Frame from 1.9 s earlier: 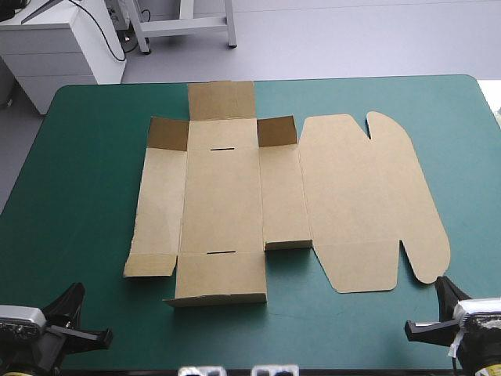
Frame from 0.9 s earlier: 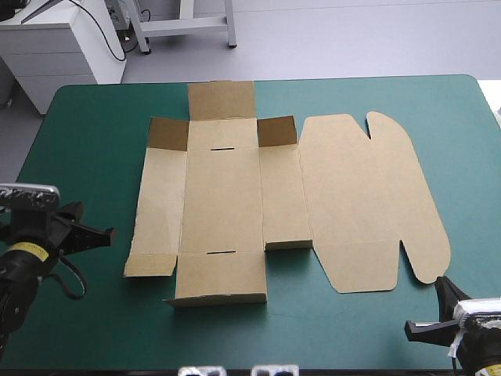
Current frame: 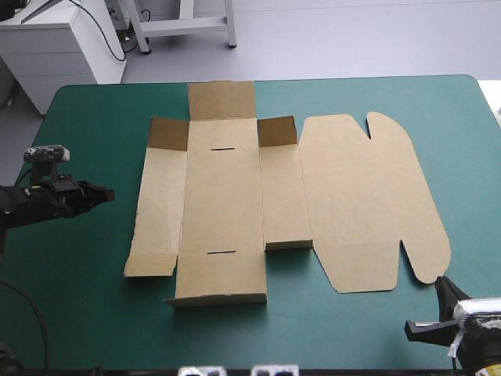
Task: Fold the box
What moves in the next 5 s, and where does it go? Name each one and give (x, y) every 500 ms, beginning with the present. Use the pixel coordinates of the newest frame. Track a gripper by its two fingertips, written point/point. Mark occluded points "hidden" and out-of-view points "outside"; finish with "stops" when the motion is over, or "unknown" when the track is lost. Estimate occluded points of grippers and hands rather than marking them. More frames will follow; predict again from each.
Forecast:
brown cardboard box: (285, 199) (285, 199) (285, 199) (285, 199) (285, 199) (285, 199) (286, 199) (281, 197) (254, 193) (252, 198) (230, 209)
left gripper: (108, 190)/(114, 196) (119, 200)/(121, 206) (130, 210)/(128, 217) (144, 212)/(131, 224) (163, 208)/(144, 223) (172, 204)/(154, 221) (173, 208)/(161, 220) (166, 214)/(163, 216) (140, 198)/(137, 199) (146, 167)/(142, 167) (164, 142)/(163, 140)

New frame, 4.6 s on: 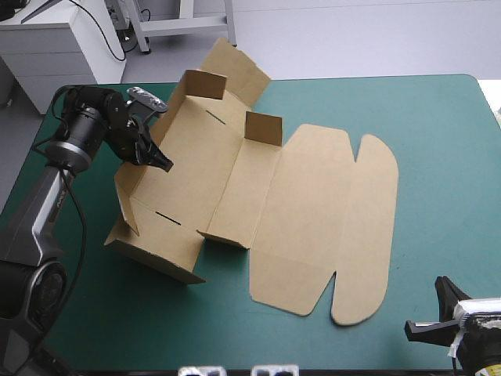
brown cardboard box: (253, 200) (225, 212) (252, 213) (270, 220) (274, 231) (270, 237) (278, 244) (289, 236) (294, 228) (296, 224) (298, 221)
left gripper: (148, 160)/(145, 161) (167, 138)/(167, 135) (207, 134)/(206, 130) (223, 153)/(222, 149) (226, 180)/(225, 175) (220, 191)/(219, 186) (233, 190)/(232, 185) (248, 166)/(248, 161) (245, 142)/(245, 137) (244, 130)/(244, 125) (243, 126)/(243, 121)

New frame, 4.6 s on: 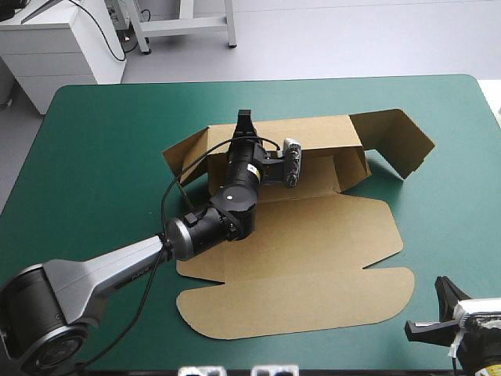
right gripper: (407, 329)/(440, 278) (407, 329)/(440, 278) (407, 328)/(440, 278) (406, 325)/(438, 277) (406, 312)/(436, 271) (404, 207)/(437, 181) (386, 115)/(422, 109) (372, 89)/(406, 93) (369, 102)/(397, 109) (364, 126)/(378, 136) (356, 147)/(363, 153)

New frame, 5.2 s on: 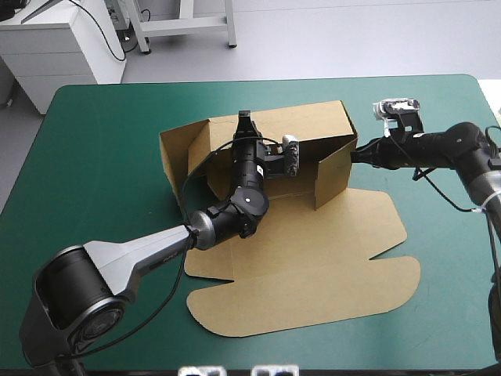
left gripper: (244, 123)/(244, 118) (245, 123)/(245, 118) (245, 123)/(245, 118) (246, 123)/(246, 118) (244, 122)/(244, 118) (248, 135)/(250, 115) (259, 155)/(259, 118) (258, 174)/(256, 135) (252, 192)/(247, 156) (224, 216)/(191, 167) (167, 203)/(147, 173)
right gripper: (351, 157)/(358, 159) (342, 160)/(351, 166) (333, 163)/(344, 174) (324, 166)/(337, 181) (325, 168)/(343, 169) (326, 169)/(338, 167) (326, 169)/(334, 168) stops

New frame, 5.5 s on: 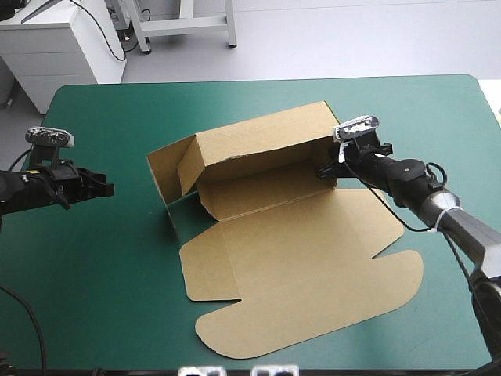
brown cardboard box: (287, 229) (293, 235) (298, 242) (303, 248) (300, 250) (300, 246) stops
left gripper: (113, 191)/(105, 179) (113, 191)/(105, 180) (113, 192)/(105, 180) (114, 192)/(106, 180) (114, 192)/(106, 181) (115, 193)/(108, 182) (115, 194)/(109, 183) (116, 195)/(110, 185) (117, 193)/(112, 183) (118, 191)/(115, 182) (118, 190)/(116, 180)
right gripper: (326, 169)/(333, 168) (337, 168)/(343, 167) (347, 168)/(353, 167) (357, 167)/(363, 167) (350, 164)/(356, 163) (342, 159)/(347, 158) (333, 149)/(351, 149) (325, 139)/(356, 139) (326, 158)/(358, 158) (328, 177)/(359, 176) (337, 185)/(353, 184)

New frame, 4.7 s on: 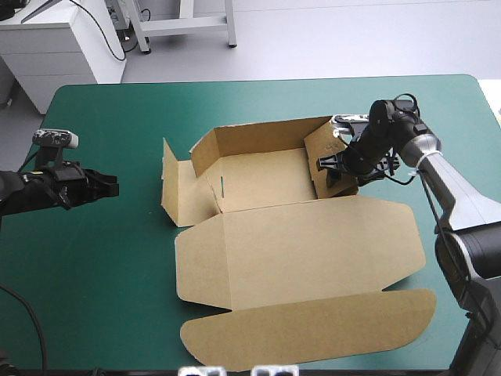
brown cardboard box: (299, 245) (296, 242) (301, 214) (305, 197) (278, 195) (301, 201) (322, 199) (329, 200) (331, 204) (315, 203) (305, 202)
left gripper: (118, 190)/(116, 181) (118, 189)/(116, 180) (118, 180)/(114, 172) (122, 176)/(119, 177) (151, 178)/(149, 181) (184, 153)/(183, 156) (217, 142)/(216, 146) (219, 128)/(218, 137) (222, 124)/(218, 142) (223, 134)/(215, 148) (224, 139)/(214, 151)
right gripper: (329, 185)/(360, 183) (343, 184)/(349, 183) (354, 147)/(360, 146) (367, 127)/(373, 126) (350, 124)/(355, 123) (352, 132)/(358, 132) (367, 132)/(373, 132) (370, 133)/(375, 133) (372, 137)/(378, 136) (350, 135)/(356, 133) (338, 133)/(344, 132)

